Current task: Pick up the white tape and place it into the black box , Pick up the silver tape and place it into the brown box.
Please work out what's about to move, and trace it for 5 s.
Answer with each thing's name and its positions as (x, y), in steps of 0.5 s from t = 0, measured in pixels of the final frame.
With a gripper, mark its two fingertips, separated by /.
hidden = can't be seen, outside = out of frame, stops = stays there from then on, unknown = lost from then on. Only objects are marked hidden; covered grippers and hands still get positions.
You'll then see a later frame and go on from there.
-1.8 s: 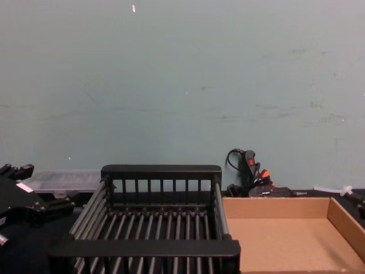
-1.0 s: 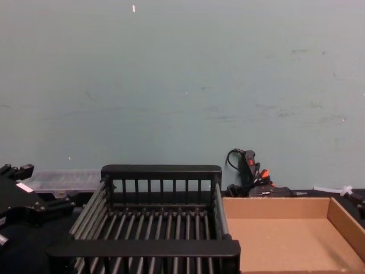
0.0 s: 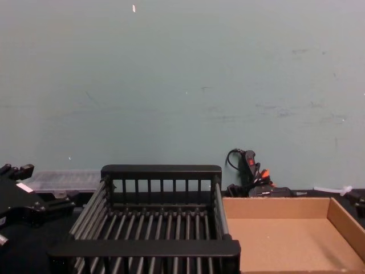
robot's right gripper: (351, 190)/outside (356, 187)/outside (356, 195)/outside (348, 232)/outside outside outside outside outside outside outside outside

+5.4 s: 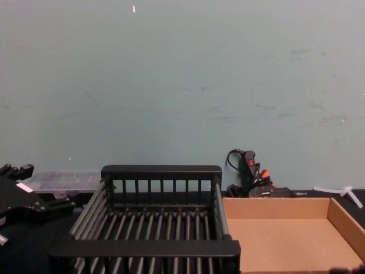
silver tape roll: hidden (310, 225) (299, 196) (292, 207) (291, 215) (294, 223) (297, 231) stops
robot's right gripper: outside (319, 203)/(325, 199) (308, 164)/(314, 161) (299, 188)/(304, 185) (298, 194)/(304, 191) (290, 197)/(309, 186) (282, 201)/(317, 182) (284, 195)/(322, 176) (302, 207)/(342, 187) (276, 264)/(315, 234) outside

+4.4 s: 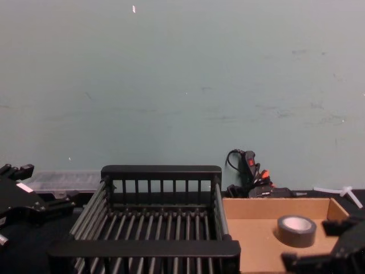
robot's right gripper: (284, 251)/(323, 224) outside/(289, 273) outside outside outside outside outside outside outside outside outside

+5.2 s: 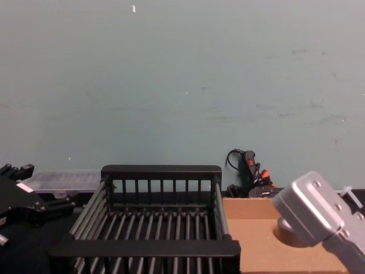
white tape roll: hidden hidden (200, 273) (200, 238) (194, 188) (178, 176) (165, 189) (162, 198) (164, 220) (164, 233) (164, 233)
robot's right gripper: outside outside outside (218, 206)/(223, 202) (214, 151)/(219, 148) (197, 148)/(202, 146) (182, 164)/(187, 162) (181, 174)/(185, 172) (174, 176)/(189, 168) (165, 180)/(197, 164) (162, 182)/(200, 163)

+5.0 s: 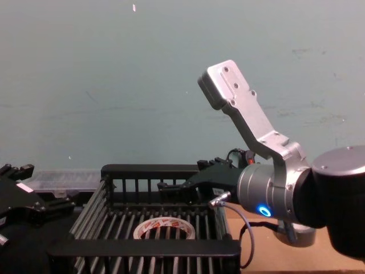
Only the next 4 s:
robot's right gripper: (162, 182)/(200, 163) (177, 170)/(215, 151) (238, 155)/(277, 140) (292, 178)/(333, 164) (305, 198)/(347, 184) stops

